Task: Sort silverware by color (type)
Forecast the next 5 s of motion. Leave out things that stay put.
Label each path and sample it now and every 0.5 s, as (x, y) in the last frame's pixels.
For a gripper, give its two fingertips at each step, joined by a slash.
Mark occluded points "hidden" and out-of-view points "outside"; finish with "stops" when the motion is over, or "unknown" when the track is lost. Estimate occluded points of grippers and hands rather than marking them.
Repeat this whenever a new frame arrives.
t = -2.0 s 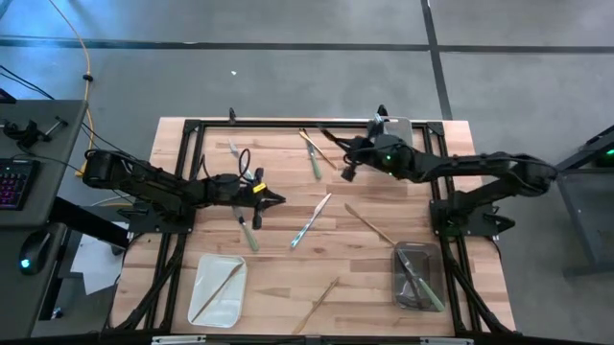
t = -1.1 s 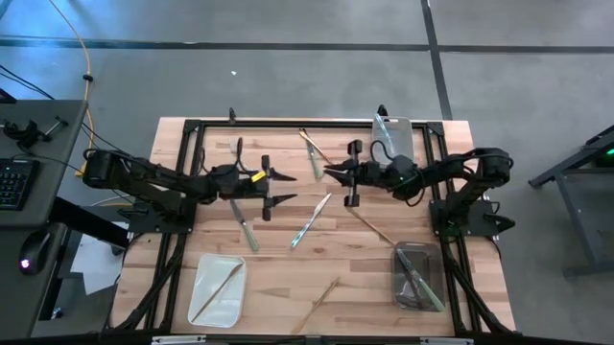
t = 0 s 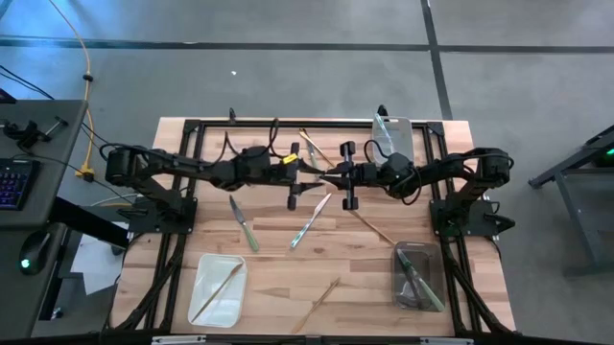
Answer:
blue patterned knife: (331, 175) (322, 167) (315, 163) (310, 165) (306, 167) (311, 175) (315, 179) (315, 180) (316, 180) (306, 174) (297, 170)
robot's left gripper: (325, 174)/(325, 183) (319, 175)/(319, 177) (302, 163)/(302, 165) (277, 156)/(277, 158) (276, 158)/(276, 160) (294, 154)/(294, 155) (300, 156)/(299, 158) (302, 156)/(301, 158) (303, 154)/(302, 161) (293, 159)/(293, 164) (284, 181)/(284, 181)
robot's right gripper: (321, 175)/(321, 175) (318, 170)/(318, 169) (338, 156)/(342, 146) (357, 159)/(362, 150) (333, 178)/(337, 168) (327, 177)/(331, 169) (326, 178)/(328, 173) (326, 178)/(326, 178) (327, 173)/(327, 173) (327, 174)/(327, 174) (317, 185)/(319, 183)

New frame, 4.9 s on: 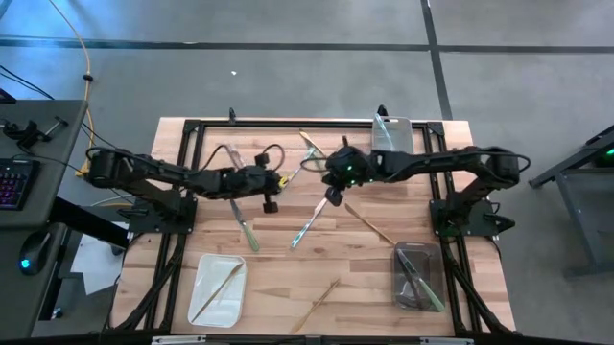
blue patterned knife: (297, 169) (294, 175) (295, 174) hidden hidden hidden (317, 192) (321, 188) (325, 184) (347, 158) (374, 133)
robot's left gripper: (288, 179)/(288, 179) (274, 186)/(274, 186) (268, 192)/(268, 192) (264, 193)/(264, 193) (263, 196)/(263, 196) stops
robot's right gripper: (322, 181)/(322, 180) (305, 171)/(309, 166) (296, 166)/(296, 156) (284, 176)/(284, 176) (291, 195)/(291, 195) (306, 194)/(306, 193) (313, 181)/(314, 181) (314, 180)/(324, 175) (318, 182)/(319, 181) (333, 158)/(333, 158) (372, 117)/(372, 117)

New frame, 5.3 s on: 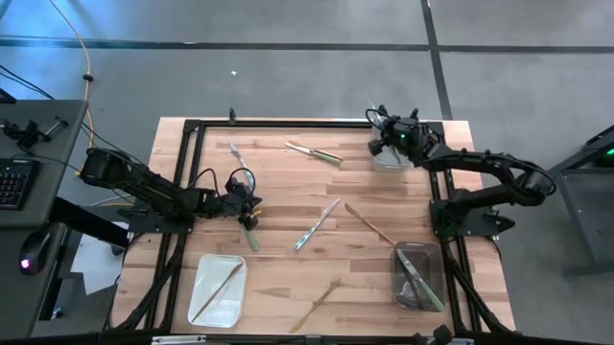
green-handled knife: (316, 154) (316, 154) (316, 154) (316, 154) (316, 154) (316, 154) (315, 154) (315, 154) (314, 154) (314, 161) (315, 170)
robot's left gripper: (262, 200)/(262, 200) (262, 200)/(262, 200) (266, 203)/(266, 203) (269, 197)/(269, 197) (268, 206)/(268, 206) (267, 211)/(267, 211) stops
robot's right gripper: (379, 125)/(379, 125) (384, 132)/(384, 131) (378, 129)/(383, 126) (358, 161)/(358, 160) (342, 170)/(345, 166) (350, 162)/(355, 155) (339, 164)/(343, 158) (329, 159)/(334, 153) (327, 164)/(331, 158) (330, 166)/(333, 163) (329, 171)/(329, 170)

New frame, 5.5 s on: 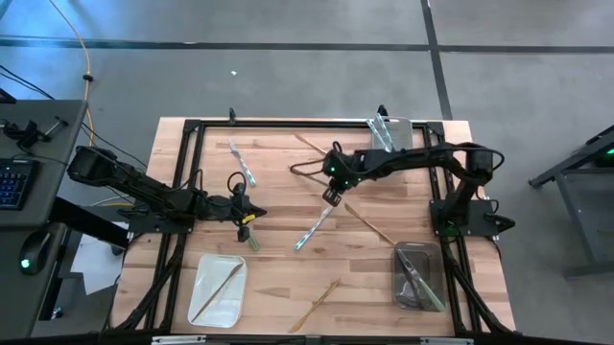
green-handled knife: (316, 179) (316, 179) (316, 179) (316, 179) (318, 180) (332, 187) (353, 189) (365, 188) stops
gold knife: (369, 224) (369, 224) (369, 224) (369, 224) (369, 224) (369, 225) (370, 228) (370, 232) (370, 236) stops
robot's left gripper: (266, 213)/(266, 213) (266, 216)/(266, 216) (266, 216)/(266, 216) (266, 217)/(266, 217) (266, 217)/(266, 217) (266, 218)/(266, 218) (265, 220)/(265, 220) (265, 220)/(265, 220) (263, 228)/(263, 228) stops
robot's right gripper: (331, 186)/(331, 186) (332, 188)/(332, 188) (329, 186)/(332, 181) (330, 188)/(333, 184) (332, 191)/(332, 191) (343, 192)/(343, 192) (358, 209)/(358, 209) (367, 197)/(368, 195) (369, 185)/(370, 178) (368, 189)/(368, 182) (366, 194)/(366, 193)

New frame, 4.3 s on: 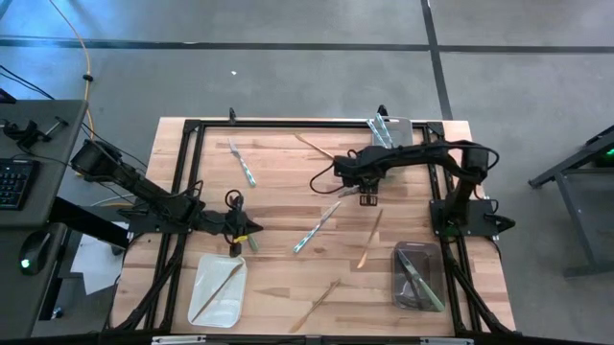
green-handled knife: (366, 187) (366, 187) (361, 193) (358, 207) (358, 220) (355, 230) (354, 231) (354, 232) (354, 244) (356, 288) (353, 294)
robot's right gripper: (368, 187)/(368, 180) (367, 193)/(368, 188) (363, 196)/(363, 195) (357, 207)/(357, 207) (358, 217)/(358, 217) (353, 229)/(355, 226) (354, 231)/(358, 227) (353, 232)/(353, 232) (358, 241)/(358, 241) (395, 278)/(395, 278) (381, 299)/(381, 299)

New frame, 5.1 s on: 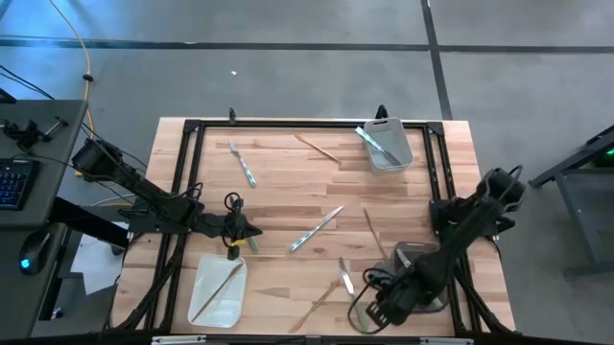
green-handled knife: (353, 295) (353, 294) (353, 294) (350, 295) (349, 297) (346, 295) (344, 295) (342, 294) stops
robot's right gripper: (379, 304)/(379, 304) (361, 324)/(366, 318) (362, 318)/(369, 313) (364, 316)/(367, 314) (364, 316)/(365, 314) (360, 313)/(361, 312) (358, 315)/(358, 314) (355, 313)/(355, 313) (358, 307)/(358, 307) (351, 308)/(354, 304) (354, 304)/(354, 304)

